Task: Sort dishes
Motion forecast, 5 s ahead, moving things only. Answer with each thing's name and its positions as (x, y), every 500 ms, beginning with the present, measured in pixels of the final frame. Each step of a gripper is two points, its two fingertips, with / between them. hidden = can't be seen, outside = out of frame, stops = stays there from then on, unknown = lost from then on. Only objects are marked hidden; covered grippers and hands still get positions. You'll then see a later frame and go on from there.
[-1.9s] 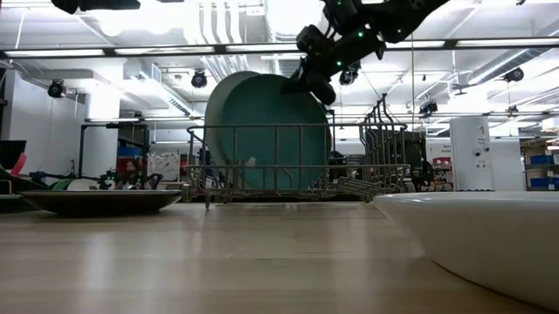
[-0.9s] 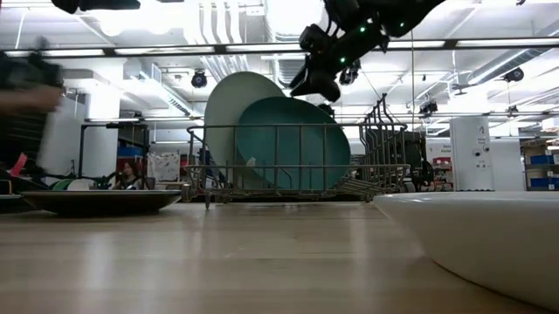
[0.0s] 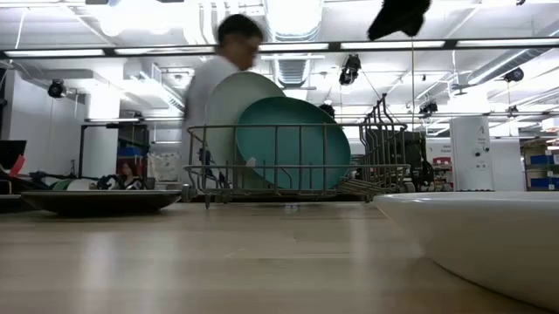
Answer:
white plate: (524, 242) (524, 242) (524, 242) (522, 243) (521, 243) (509, 242) (483, 239) (459, 234) (445, 227) (446, 226) (447, 219)
robot's left gripper: outside outside outside (208, 7)/outside (207, 10)/outside (210, 11)/outside (236, 53)/(225, 53) (255, 21)/outside (270, 119)/(259, 100) (291, 203)/(279, 195) (307, 238)/(298, 232)
robot's right gripper: (370, 33)/(370, 37) (420, 21)/(418, 27) (492, 65)/(478, 78) (539, 155)/(508, 166) outside/(524, 217) (517, 233)/(493, 233) (462, 220)/(459, 221) (390, 176)/(390, 176) (440, 156)/(440, 157) (498, 167)/(502, 177) (494, 187)/(509, 218)

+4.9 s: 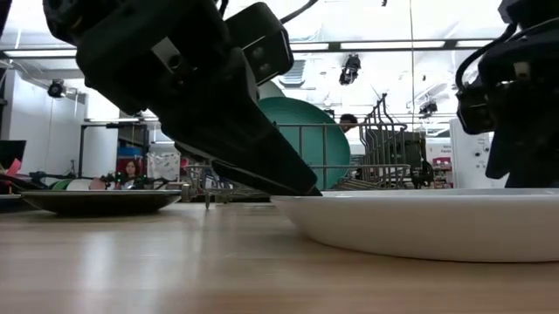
white plate: (450, 224) (436, 200) (423, 170) (415, 148) hidden hidden hidden hidden (301, 86) (300, 101) (302, 113)
robot's left gripper: (305, 232)/(295, 224) (314, 240)/(305, 234) (309, 129)/(289, 102) outside outside outside outside outside outside outside outside
robot's right gripper: (493, 178)/(507, 208) (458, 177)/(465, 213) (432, 157)/(433, 165) (410, 91)/(409, 99) outside outside outside (322, 31)/(323, 32) (312, 70)/(312, 72) (307, 78)/(306, 79) (304, 97)/(303, 98)

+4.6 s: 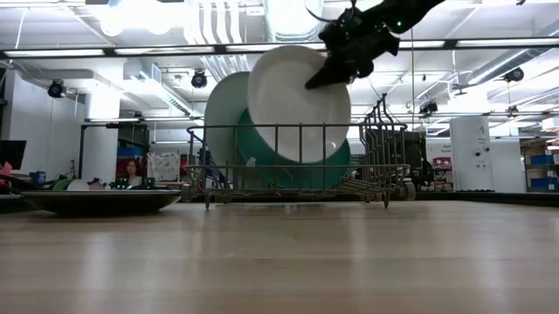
white plate: (300, 104) (303, 116) (306, 128) (307, 133) (305, 135) (305, 136) (305, 138) (305, 142) (302, 149) (295, 151) (296, 150)
pale green plate: (249, 131) (249, 131) (248, 131) (247, 131) (246, 131) (246, 131) (246, 131) (241, 130) (234, 129) stops
robot's right gripper: (305, 82)/(304, 82) (304, 99)/(303, 99) (305, 102)/(302, 102) (306, 105)/(304, 105) (311, 106)/(309, 107) (315, 103)/(312, 105) (318, 106)/(316, 107) (327, 107)/(327, 106) (329, 104)/(330, 104) (320, 117)/(322, 117) (297, 112)/(296, 110)

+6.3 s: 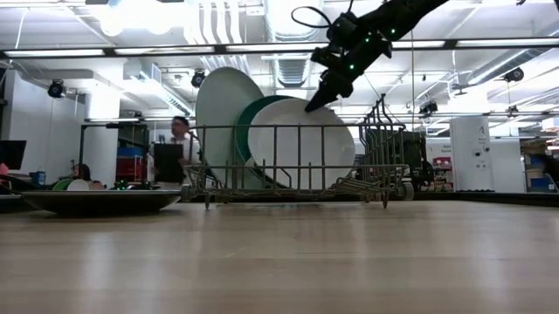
white plate: (301, 144) (308, 138) (315, 128) (311, 110) (310, 101) (313, 108) (315, 111) (316, 114) (318, 117) (322, 122) (322, 124)
robot's right gripper: (306, 110)/(306, 110) (310, 102)/(310, 102) (315, 85)/(315, 85) (310, 73)/(310, 73) (314, 44)/(314, 44) (309, 60)/(309, 60) (310, 64)/(308, 63) (310, 64)/(307, 62) (315, 75)/(309, 70) (320, 79)/(311, 74) (314, 75)/(305, 70)

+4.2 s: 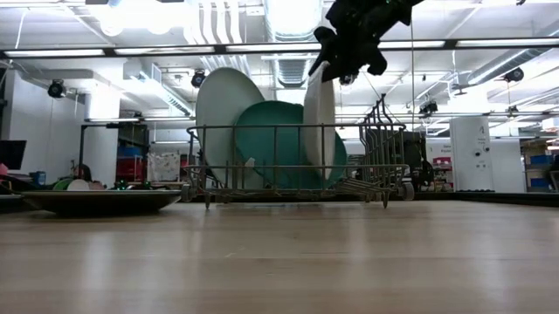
white plate: (319, 120) (324, 123) (321, 124) (328, 119) (330, 116) (327, 112) (328, 112) (332, 113) stops
robot's left gripper: outside outside outside outside outside outside outside outside outside/(194, 1) (177, 41)/(174, 41) (131, 101)/(130, 97)
robot's right gripper: (317, 80)/(310, 75) (319, 78)/(310, 73) (315, 78)/(307, 73) (315, 73)/(303, 68) (311, 66)/(297, 60) (305, 60)/(289, 52) (301, 61)/(287, 61) (302, 57)/(293, 66) (303, 41)/(294, 48) outside/(320, 10) (338, 31)/(331, 48)

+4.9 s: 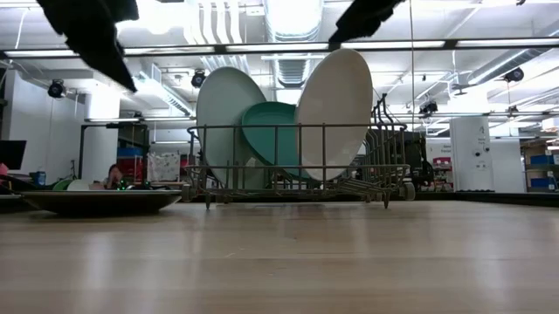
dark plate: (101, 201) (101, 201) (101, 201) (99, 202) (96, 202) (91, 203) (82, 204) (73, 205) (76, 209) (74, 213) (74, 213)
robot's left gripper: (138, 91)/(134, 85) (111, 139)/(112, 141) (118, 147)/(124, 150) (107, 174)/(112, 185) (99, 195)/(102, 206) (82, 199)/(81, 203) (68, 192)/(57, 190) (89, 168)/(85, 179) (112, 205)/(107, 205) (95, 149)/(73, 144) (60, 144)/(29, 149)
robot's right gripper: (337, 22)/(329, 38) (342, 51)/(339, 63) (343, 44)/(341, 55) (360, 11)/(358, 29) (355, 21)/(353, 39) (349, 35)/(347, 51) (350, 35)/(347, 51) (350, 33)/(347, 50) (352, 28)/(346, 46) (355, 18)/(353, 43) outside/(387, 24)

